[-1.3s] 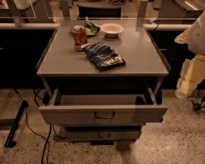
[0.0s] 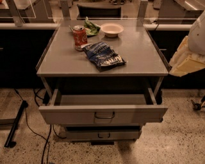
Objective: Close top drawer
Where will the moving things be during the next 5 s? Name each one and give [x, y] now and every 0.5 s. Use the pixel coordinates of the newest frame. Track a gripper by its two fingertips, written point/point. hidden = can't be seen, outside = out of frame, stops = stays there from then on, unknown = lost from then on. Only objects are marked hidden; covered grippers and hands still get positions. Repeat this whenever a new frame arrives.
robot gripper with yellow fingers: [170, 63]/[171, 73] [165, 72]/[165, 81] [160, 82]/[160, 88] [156, 93]/[156, 97] [154, 103]/[154, 107] [151, 109]/[150, 113] [148, 112]/[147, 116] [145, 115]/[144, 119] [142, 115]/[141, 119] [138, 111]/[138, 115] [135, 107]/[134, 110]

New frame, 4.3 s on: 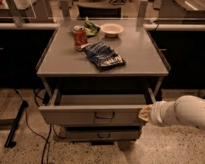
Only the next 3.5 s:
gray drawer with metal handle: [103, 105] [103, 102] [103, 99] [103, 96] [102, 94] stops
robot gripper with yellow fingers: [140, 112]/[139, 116] [136, 108]/[135, 111] [133, 103]/[132, 106] [131, 99]/[130, 102] [130, 97]/[129, 100] [130, 97]/[129, 100] [130, 98]/[129, 102] [135, 108]/[134, 112]

